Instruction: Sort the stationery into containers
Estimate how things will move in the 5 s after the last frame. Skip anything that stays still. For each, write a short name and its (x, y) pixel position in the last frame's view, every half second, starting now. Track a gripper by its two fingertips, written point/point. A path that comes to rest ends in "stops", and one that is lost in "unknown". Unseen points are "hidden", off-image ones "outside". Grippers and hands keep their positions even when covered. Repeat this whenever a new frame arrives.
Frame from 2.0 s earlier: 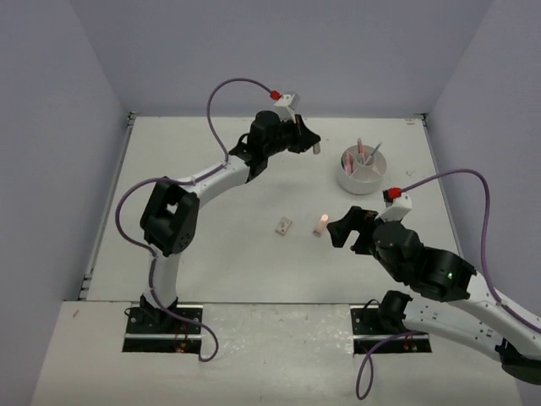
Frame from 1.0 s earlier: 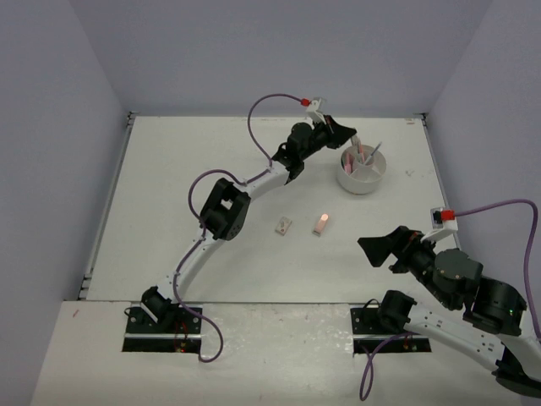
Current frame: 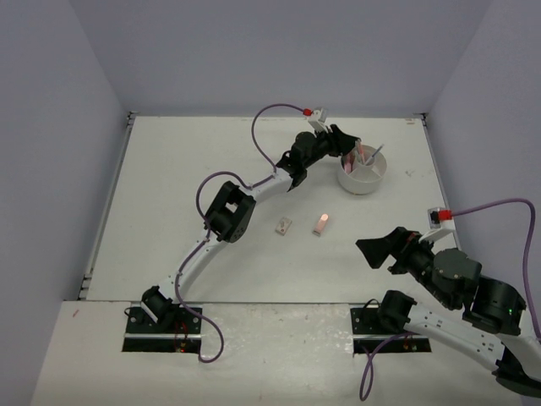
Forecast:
pink mini stapler: (320, 224) (320, 224) (320, 224) (320, 224) (320, 224) hidden hidden (320, 223) (309, 226) (308, 245) (310, 254)
robot's left gripper: (351, 139)/(359, 140) (352, 137)/(356, 137) (354, 135)/(355, 135) (353, 135)/(357, 135) (330, 142)/(350, 140) (248, 152)/(275, 144) (215, 206)/(242, 199) (220, 217)/(246, 213) (244, 217)/(265, 218) (294, 227)/(299, 243) (307, 241)/(306, 253)
robot's right gripper: (358, 240)/(382, 241) (358, 240)/(382, 241) (358, 240)/(382, 241) (359, 241)/(383, 242) (353, 241)/(379, 241) (318, 233)/(349, 236) (310, 229)/(328, 232) (312, 226)/(322, 228) (310, 231)/(317, 231) (301, 255)/(303, 251) (304, 263)/(305, 258)

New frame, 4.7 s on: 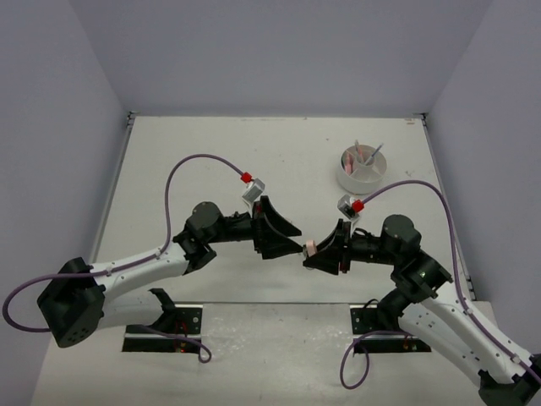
pink mini stapler: (309, 253) (310, 255) (310, 257) (328, 214) (347, 173) (365, 174) (366, 175) (364, 176) hidden (361, 177) (361, 177)
robot's left gripper: (300, 232)/(302, 247) (311, 242)/(310, 252) (318, 245)/(317, 250) (326, 234)/(327, 238) (348, 163)/(351, 166) (372, 169)/(373, 174) (374, 167)/(375, 172) (372, 166)/(375, 180) (360, 143)/(374, 171) (270, 181)/(297, 193) (267, 220)/(285, 230)
robot's right gripper: (304, 260)/(305, 255) (304, 264)/(305, 259) (304, 265)/(306, 260) (304, 260)/(315, 243) (351, 232)/(376, 235) (404, 240)/(428, 245) (404, 244)/(431, 248) (405, 244)/(433, 247) (391, 240)/(419, 243) (360, 235)/(387, 237) (347, 239)/(372, 239)

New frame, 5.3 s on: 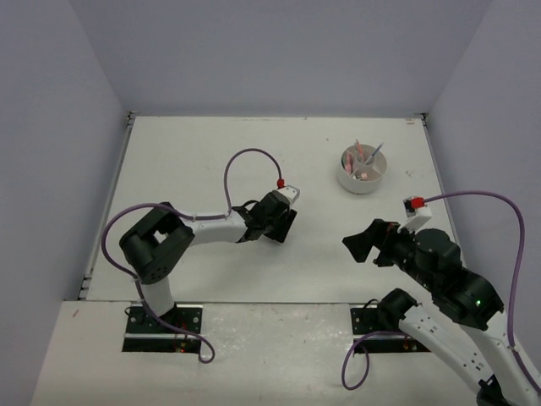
small white staple box: hidden (286, 227) (304, 242) (312, 250) (312, 249) (324, 234) (342, 215) hidden (382, 164) (378, 167) hidden
robot's left gripper: (273, 226)/(285, 233) (281, 228)/(286, 231) (302, 240)/(306, 247) (308, 249)/(311, 256) (309, 247)/(312, 254) (305, 234)/(314, 258) (274, 219)/(298, 239) (244, 228)/(269, 247) (237, 236)/(258, 257) (240, 239)/(261, 261) (211, 219)/(242, 222)
robot's right gripper: (345, 238)/(370, 238) (342, 238)/(366, 238) (321, 231)/(333, 231) (312, 239)/(318, 238) (312, 241)/(318, 240) (315, 241)/(317, 241) (359, 200)/(362, 200) (399, 163)/(401, 164) (383, 159)/(385, 159) (376, 158)/(392, 165) (372, 150)/(401, 160)

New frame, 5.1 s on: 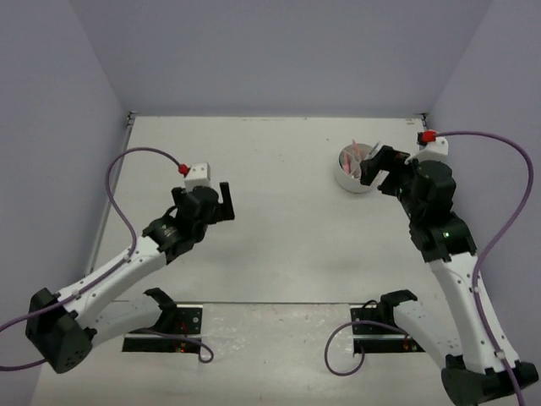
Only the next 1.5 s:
robot's left gripper: (199, 206)/(230, 203) (144, 176)/(177, 164) (140, 191)/(175, 182) (140, 194)/(175, 187)
robot's right gripper: (366, 160)/(397, 168) (406, 206)/(440, 212) (398, 215)/(432, 221) (395, 212)/(429, 218)

